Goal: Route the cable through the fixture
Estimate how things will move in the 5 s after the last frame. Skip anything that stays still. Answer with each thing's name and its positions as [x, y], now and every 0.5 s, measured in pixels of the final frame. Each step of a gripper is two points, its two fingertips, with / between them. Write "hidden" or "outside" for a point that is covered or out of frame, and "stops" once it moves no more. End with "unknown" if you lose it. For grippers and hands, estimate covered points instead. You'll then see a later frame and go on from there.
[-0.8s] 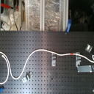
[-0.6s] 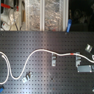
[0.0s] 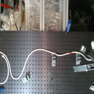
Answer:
white cable with red band: [39, 61] [38, 60] [37, 60] [37, 60] [37, 60] [36, 59] [36, 59] [36, 59] [36, 59] stops
robot gripper: [93, 59]/[93, 61] [86, 60]/[86, 62] [82, 60]/[82, 62] [82, 61]/[82, 62] [81, 59]/[81, 61] [76, 58]/[76, 60] [76, 59]/[76, 61] [77, 59]/[77, 61] [74, 60]/[73, 62] [72, 60]/[72, 62] [71, 59]/[70, 61]

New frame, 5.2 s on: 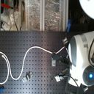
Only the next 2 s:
robot gripper: [70, 59]/[70, 61] [68, 57]/[68, 59] [67, 56]/[66, 58] [66, 56]/[65, 57] [66, 56]/[65, 58]

